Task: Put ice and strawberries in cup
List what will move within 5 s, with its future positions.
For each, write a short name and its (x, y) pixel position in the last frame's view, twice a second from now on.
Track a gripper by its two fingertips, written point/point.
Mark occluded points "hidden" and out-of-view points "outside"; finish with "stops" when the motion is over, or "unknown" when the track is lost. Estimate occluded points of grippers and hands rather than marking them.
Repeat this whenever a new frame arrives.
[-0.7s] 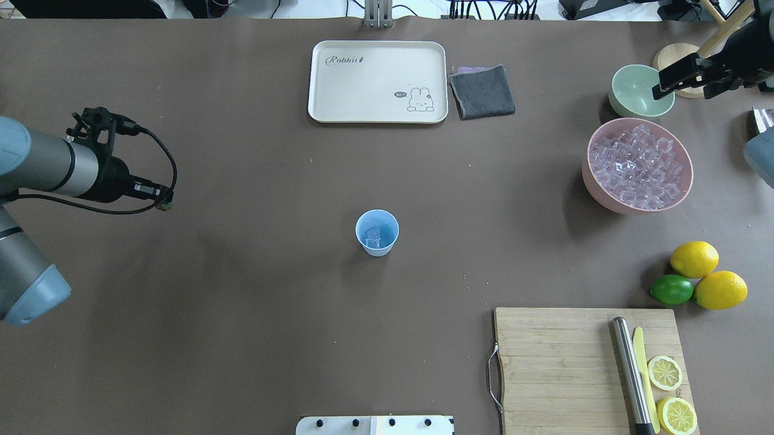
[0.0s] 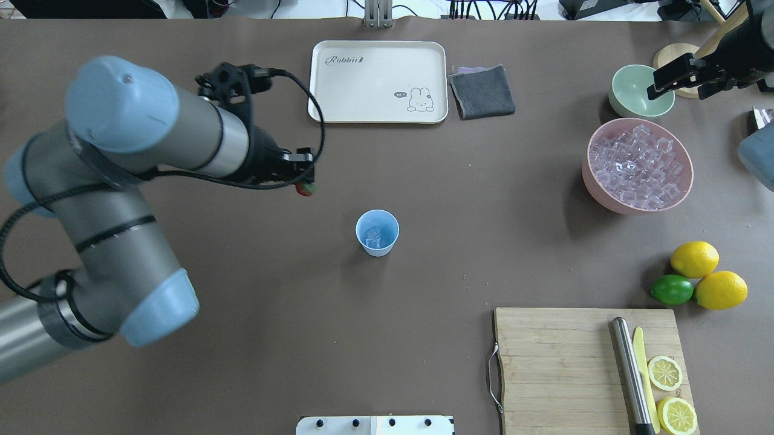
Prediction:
red strawberry: (305, 187) (361, 230) (382, 243) (381, 237) stops
robot's left gripper: (297, 179)/(311, 178) (375, 238)/(390, 237) (378, 230)/(392, 229) (375, 227)/(388, 227) (372, 221)/(387, 220) (355, 213)/(400, 211) (296, 143)/(342, 153) (113, 60)/(157, 81) outside outside outside
robot's right gripper: (650, 95)/(697, 94) (648, 96)/(695, 94) (647, 96)/(695, 95) (645, 97)/(692, 96) (639, 99)/(686, 99) (637, 101)/(684, 100) (646, 99)/(693, 97) (710, 109)/(757, 107) outside outside outside

